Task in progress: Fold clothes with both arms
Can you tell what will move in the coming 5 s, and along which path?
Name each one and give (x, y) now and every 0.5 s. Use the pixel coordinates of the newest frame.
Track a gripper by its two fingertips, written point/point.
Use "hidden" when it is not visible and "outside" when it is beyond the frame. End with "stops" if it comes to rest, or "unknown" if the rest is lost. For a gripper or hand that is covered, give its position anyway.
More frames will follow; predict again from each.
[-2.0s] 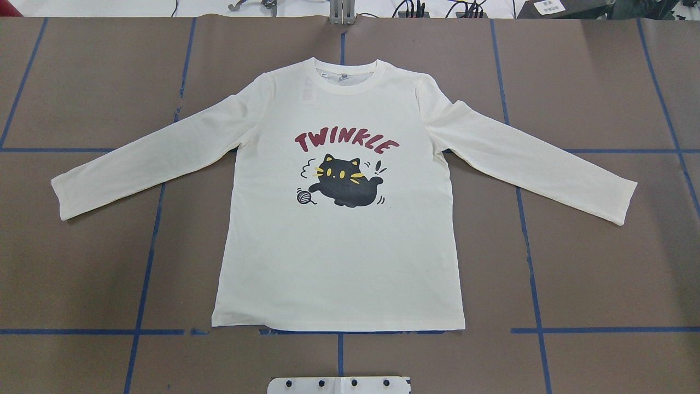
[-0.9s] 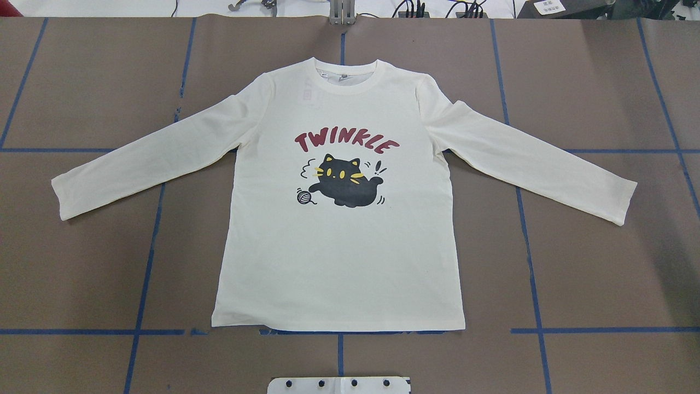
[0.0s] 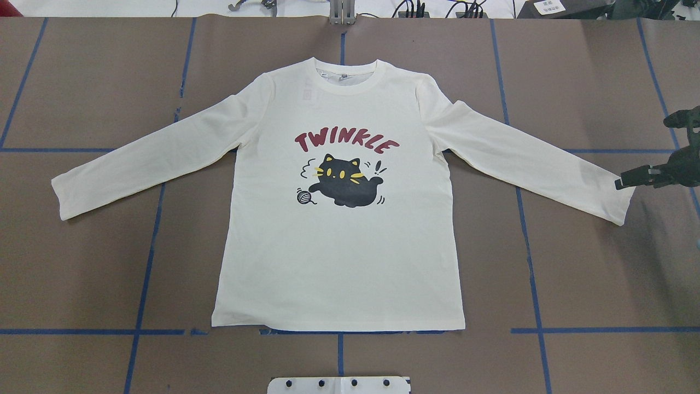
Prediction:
white long-sleeve cat shirt: (340, 194) (340, 194) (340, 194) (340, 194) (340, 194) (340, 194) (334, 194) (328, 194) (320, 195) stops
robot's right gripper: (618, 186)/(653, 184) (609, 193)/(644, 192) (608, 198)/(644, 197) (607, 200)/(644, 199) (613, 201)/(629, 201) (614, 196)/(615, 196) (575, 168)/(576, 167) (481, 106)/(482, 107) (358, 61)/(359, 61) (301, 100)/(302, 100) (272, 104)/(274, 104)

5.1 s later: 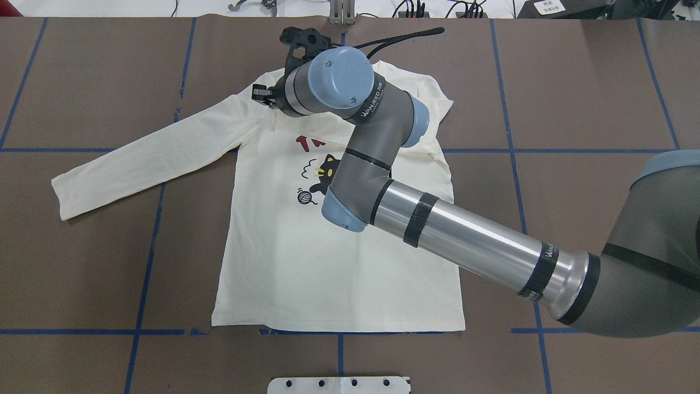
robot's left gripper: outside outside outside (7, 138)/(49, 136) (20, 168)/(62, 161) (27, 188)/(67, 180) (35, 193)/(75, 185) (40, 196)/(79, 188) (43, 195)/(78, 189) (46, 196)/(76, 190) (53, 194)/(76, 189)
robot's right gripper: (264, 102)/(266, 102) (233, 108)/(267, 115) (277, 101)/(318, 112) (389, 103)/(431, 109) (506, 112)/(549, 111) (556, 119)/(598, 116) stops

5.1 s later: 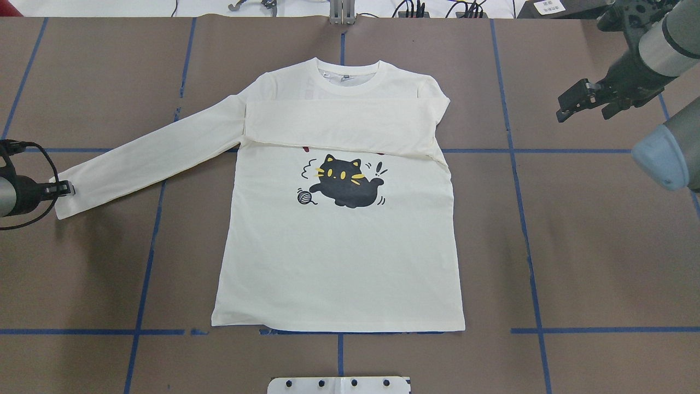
white long-sleeve cat shirt: (317, 196) (319, 196) (321, 196) (325, 196) (333, 197) (339, 198) stops
robot's left gripper: (56, 193)/(75, 190) (63, 191)/(74, 189) (77, 184)/(78, 184) (132, 153)/(133, 153) (211, 105)/(212, 105) (303, 47)/(304, 47) (369, 48)/(371, 48) (398, 81)/(399, 80) (433, 109)/(444, 105) (410, 111)/(451, 102) (347, 129)/(386, 126)
robot's right gripper: (559, 119)/(601, 115) (560, 118)/(602, 115) (562, 117)/(604, 114) (585, 121)/(628, 121) (635, 138)/(680, 138) (653, 144)/(699, 144) (652, 143)/(698, 143) (651, 142)/(697, 143) (648, 139)/(694, 139) (642, 134)/(688, 136) (592, 144)/(636, 152)

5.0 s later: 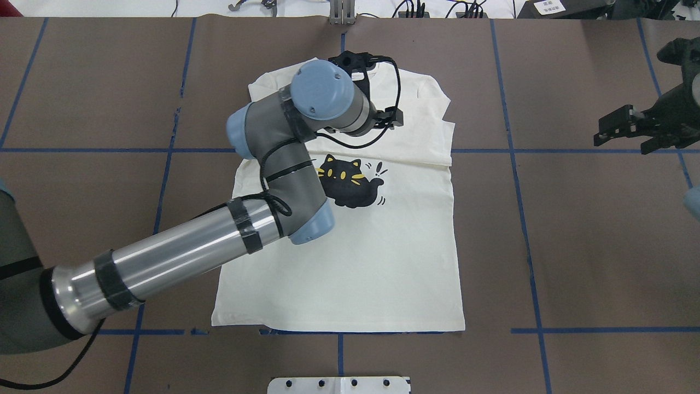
robot's left gripper: (350, 128)/(389, 125) (258, 146)/(297, 152) (218, 156)/(259, 168) (210, 159)/(251, 171) (208, 159)/(249, 171) (207, 158)/(248, 171) (207, 158)/(248, 171) (207, 158)/(248, 170) (207, 158)/(248, 170) (204, 160)/(246, 172) (200, 198)/(243, 196)
robot's right gripper: (595, 143)/(639, 150) (513, 201)/(556, 214) (459, 275)/(502, 288) (445, 322)/(489, 332) (443, 329)/(486, 337) (440, 316)/(482, 324) (437, 313)/(473, 321) (443, 316)/(463, 320) (446, 317)/(461, 321) (453, 317)/(454, 317) (450, 311)/(451, 312)

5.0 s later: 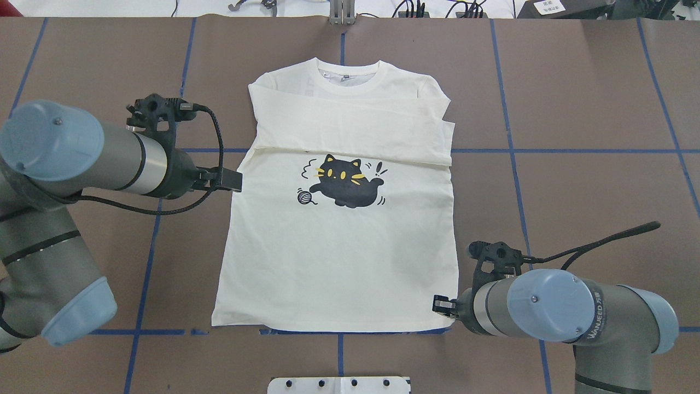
white long-sleeve cat shirt: (343, 200) (343, 200) (343, 200) (343, 200) (343, 200) (343, 200) (343, 200) (343, 201) (343, 202) (341, 219) (344, 254)
robot's left gripper: (199, 195)/(242, 194) (219, 271)/(261, 261) (202, 296)/(242, 286) (199, 306)/(235, 298) (203, 311)/(234, 304) (209, 313)/(232, 308) (211, 314)/(230, 310) (218, 317)/(226, 316) (223, 322)/(225, 321) (216, 335)/(217, 335) (215, 382)/(217, 382)
robot's right gripper: (450, 312)/(451, 312) (449, 306)/(450, 306) (447, 304)/(448, 304) (446, 301)/(447, 301) (447, 299)/(448, 299) (447, 296)/(448, 297) (448, 296)/(449, 296) (448, 295)/(449, 295) (448, 295)/(449, 295) (459, 307)/(460, 308) (485, 360)/(486, 361)

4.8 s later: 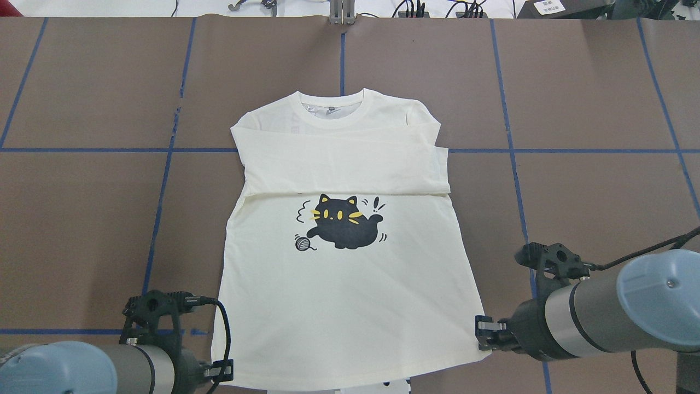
white long-sleeve cat shirt: (342, 248) (348, 266) (348, 240) (348, 208) (349, 190) (347, 184) (346, 182) stops
robot's left gripper: (215, 367)/(216, 367) outside (223, 329)/(225, 329) (227, 224)/(229, 224) (227, 181)/(228, 181) (241, 150)/(242, 150) (239, 123)/(240, 123) (231, 120)/(232, 120) (234, 121)/(235, 121) (226, 121)/(244, 120) (216, 117)/(255, 115)
robot's right gripper: (479, 342)/(481, 342) (487, 362)/(488, 362) (490, 276)/(491, 277) (473, 193)/(474, 193) (466, 147)/(467, 147) (459, 127)/(460, 128) (458, 127)/(459, 128) (448, 121)/(449, 122) (441, 118)/(443, 118) (428, 115)/(453, 123) (418, 143)/(455, 155)

